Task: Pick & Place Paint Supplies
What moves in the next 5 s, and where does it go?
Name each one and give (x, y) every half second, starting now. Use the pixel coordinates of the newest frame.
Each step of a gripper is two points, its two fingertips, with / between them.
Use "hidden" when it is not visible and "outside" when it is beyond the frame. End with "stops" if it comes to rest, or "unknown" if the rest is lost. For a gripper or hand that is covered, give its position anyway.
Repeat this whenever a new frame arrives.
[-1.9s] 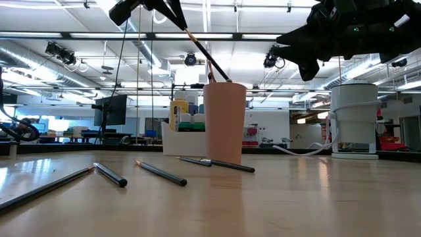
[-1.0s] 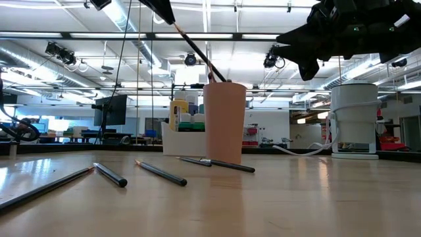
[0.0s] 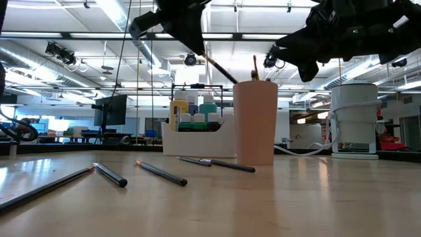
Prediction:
black paintbrush with gold ferrule: (230, 78) (246, 103) (250, 109) stops
thin black paintbrush with gold ferrule: hidden hidden hidden hidden hidden hidden hidden hidden hidden (83, 93) (183, 24)
robot's left gripper: (202, 53)/(200, 54) (233, 29)/(228, 34) (194, 53)/(195, 54) (85, 58)/(78, 57) (58, 50)/(41, 45) outside outside outside outside (59, 104)/(59, 104) (171, 27)/(171, 27)
robot's right gripper: (275, 44)/(272, 54) (275, 43)/(272, 54) (275, 43)/(272, 54) (275, 43)/(272, 54) (275, 43)/(272, 54) (275, 43)/(272, 54) (275, 43)/(272, 54) (275, 43)/(272, 53) (275, 43)/(272, 53) (275, 40)/(271, 51) (276, 26)/(272, 41)

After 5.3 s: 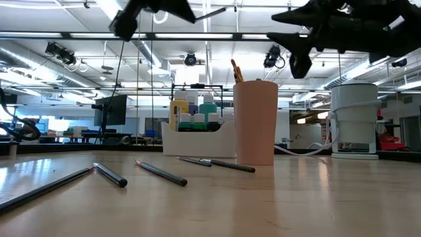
thin black paintbrush with gold ferrule: (209, 15) (220, 16) (225, 20) (218, 44) (196, 107) (171, 158) (145, 160) (145, 160) (145, 160) (145, 160) (149, 159)
small black paintbrush: (194, 161) (194, 161) (194, 161) (194, 161) (191, 161) (185, 161) (173, 161) stops
robot's left gripper: (194, 20)/(194, 20) (215, 8)/(215, 8) (214, 3)/(214, 3) (213, 2)/(213, 2) (212, 12)/(212, 12) (216, 24)/(216, 25) (153, 87)/(153, 88) (92, 152)/(93, 156) (85, 158)/(85, 161) (90, 168)/(89, 171) (83, 161)/(82, 161)
robot's right gripper: (271, 19)/(266, 35) outside/(230, 3) outside/(223, 10) outside/(224, 20) (227, 11)/(221, 29) outside/(237, 3) outside/(237, 7) outside/(236, 10) outside/(234, 12) outside/(234, 12) (234, 5)/(227, 22)

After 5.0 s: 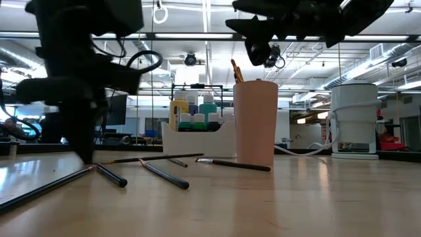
thin black paintbrush with gold ferrule: (149, 159) (119, 162) (111, 161) stops
black paintbrush with orange bristles: (164, 174) (168, 173) (169, 172) (177, 170) (186, 167) (203, 142) (232, 80) (263, 49) (288, 39) (280, 33) (267, 37)
small black paintbrush: (176, 161) (165, 162) stops
robot's left gripper: (83, 161)/(82, 161) (107, 95)/(107, 95) (125, 133)/(110, 139) (124, 157)/(109, 163) (121, 165)/(117, 167) (133, 149)/(133, 149) (183, 62)/(183, 63) (223, 19)/(223, 20) (239, 20)/(239, 21) (243, 10)/(240, 18) outside
robot's right gripper: (234, 5)/(227, 22) outside outside/(228, 5) outside/(229, 8) outside/(229, 8) outside/(229, 9) (242, 11)/(235, 36) (250, 3)/(240, 34) (249, 12)/(243, 31) (247, 25)/(247, 26) outside

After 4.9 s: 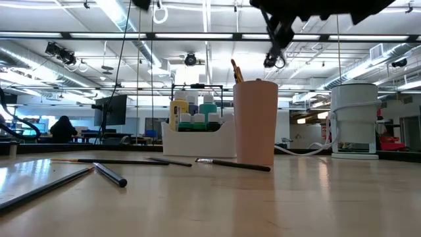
thin black paintbrush with gold ferrule: (111, 161) (111, 161) (111, 161) (111, 161) (111, 161) (111, 161) (111, 161) (110, 161) (110, 161) (109, 161) (94, 168)
black paintbrush with orange bristles: (270, 30) (257, 56) (253, 112) (253, 116) (253, 116) (253, 116) (253, 116) (252, 116) stops
black paintbrush with silver ferrule: (233, 165) (233, 165) (233, 165) (233, 165) (233, 165) (233, 165) (233, 165) (230, 165) (224, 165) (218, 165) (208, 167)
small black paintbrush: (168, 161) (168, 161) (168, 161) (168, 161) (168, 161) (168, 161) (168, 161) (166, 161) (162, 161) (158, 161) (119, 164)
thick black paintbrush: (110, 174) (110, 174) (110, 174) (110, 174) (110, 174) (110, 174) (110, 174) (110, 174) (110, 174) (110, 174) (101, 182)
robot's left gripper: outside outside (185, 17)/(181, 16) (168, 68)/(165, 68) (155, 83)/(153, 82) (154, 86)/(152, 85) stops
robot's right gripper: (252, 1)/(251, 2) (247, 31)/(247, 32) (240, 54)/(240, 57) outside (263, 22)/(253, 39) (271, 119)/(266, 124) (278, 155)/(271, 156) (269, 163)/(265, 164) (261, 159)/(259, 160) (259, 177)/(257, 175) (259, 176)/(259, 176)

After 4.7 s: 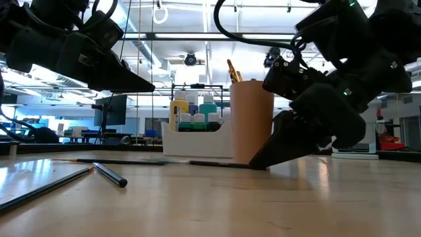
thin black paintbrush with gold ferrule: (109, 161) (85, 173) (61, 184) (39, 198) (10, 217) hidden (4, 224) (7, 223) hidden (9, 222) (6, 224)
black paintbrush with silver ferrule: (216, 165) (203, 168) (189, 172) (185, 173) (185, 173) (185, 173) (185, 173) (185, 173) (200, 170) hidden hidden
small black paintbrush: (157, 161) (94, 166) (31, 171) hidden hidden hidden hidden hidden hidden hidden hidden
thick black paintbrush: (110, 174) (95, 187) (81, 199) (74, 214) (73, 226) hidden (76, 234) (99, 235) (109, 236) stops
robot's left gripper: (153, 89)/(152, 87) (153, 88)/(152, 87) (153, 88)/(152, 87) (153, 88)/(152, 87) (154, 88)/(152, 86) (154, 87)/(152, 85) (154, 87)/(152, 85) (156, 86)/(156, 84) (157, 84)/(157, 82) stops
robot's right gripper: (259, 177)/(258, 176) (256, 165)/(256, 165) (247, 113)/(247, 113) (257, 73)/(250, 77) (240, 11)/(222, 18) (149, 96)/(131, 99) (143, 151)/(130, 148) (138, 171)/(125, 166) (139, 198)/(138, 197) (175, 110)/(175, 110) outside

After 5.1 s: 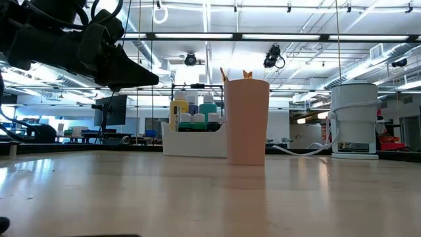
black paintbrush with silver ferrule: hidden (263, 22) (236, 55) (245, 94) (250, 117) stops
robot's left gripper: (158, 81)/(158, 79) (158, 80)/(158, 78) (158, 81)/(158, 78) (158, 81)/(157, 79) (154, 77)/(153, 74) (155, 14)/(149, 5) (165, 37)/(157, 30) (63, 96)/(46, 92) outside outside outside
robot's right gripper: outside outside (209, 13)/(209, 13) (208, 35)/(209, 36) (203, 8)/(207, 14) outside outside (179, 9)/(182, 12) (177, 20)/(179, 24) stops

